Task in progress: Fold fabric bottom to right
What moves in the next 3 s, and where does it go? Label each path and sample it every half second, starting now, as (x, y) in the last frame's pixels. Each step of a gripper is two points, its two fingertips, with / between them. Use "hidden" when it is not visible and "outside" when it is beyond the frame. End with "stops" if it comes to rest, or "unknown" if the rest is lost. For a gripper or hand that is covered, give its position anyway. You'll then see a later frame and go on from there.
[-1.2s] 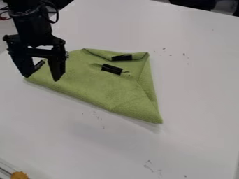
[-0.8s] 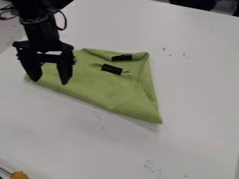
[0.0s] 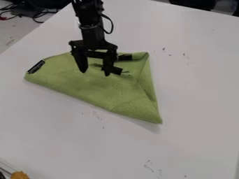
green folded cloth: (104, 79) (104, 79) (104, 85) (102, 100) (100, 108) stops
black robot gripper: (83, 72)/(107, 76) (90, 78)/(112, 81) (90, 84)/(112, 88) (87, 98)/(111, 103) (83, 102)/(108, 109) (83, 86)/(110, 92) (97, 58)/(124, 61)

